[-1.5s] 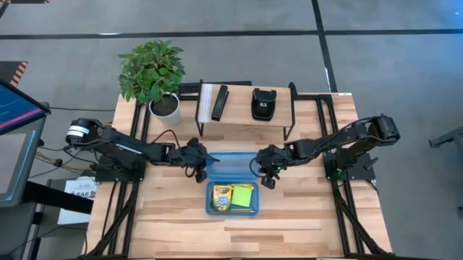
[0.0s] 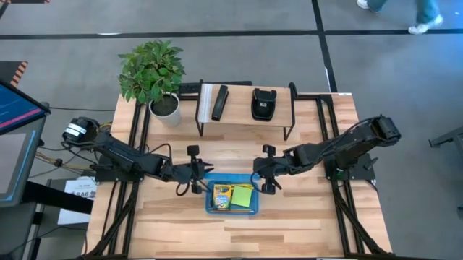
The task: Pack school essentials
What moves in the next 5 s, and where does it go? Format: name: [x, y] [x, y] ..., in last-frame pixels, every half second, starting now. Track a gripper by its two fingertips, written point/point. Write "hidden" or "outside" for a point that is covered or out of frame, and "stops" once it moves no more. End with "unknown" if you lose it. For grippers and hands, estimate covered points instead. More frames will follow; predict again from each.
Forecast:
robot's left gripper: [214, 165]/[214, 167] [214, 179]/[214, 181] [212, 196]/[212, 198] [217, 209]/[217, 211] [216, 209]/[216, 211] [214, 208]/[214, 210] [203, 183]/[202, 186] [195, 155]/[195, 158] [175, 149]/[174, 150] [173, 154]/[173, 154] [176, 159]/[176, 159]
robot's right gripper: [254, 173]/[254, 173] [245, 188]/[245, 188] [238, 203]/[238, 203] [234, 213]/[234, 213] [231, 213]/[231, 213] [233, 211]/[233, 210] [244, 186]/[244, 185] [264, 169]/[264, 169] [278, 161]/[278, 160] [285, 157]/[284, 157] [286, 155]/[286, 155]

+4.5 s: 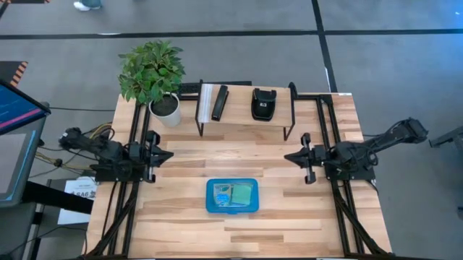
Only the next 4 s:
robot's left gripper: [173, 154]/[173, 154] [176, 159]/[176, 159] [178, 164]/[178, 164] stops

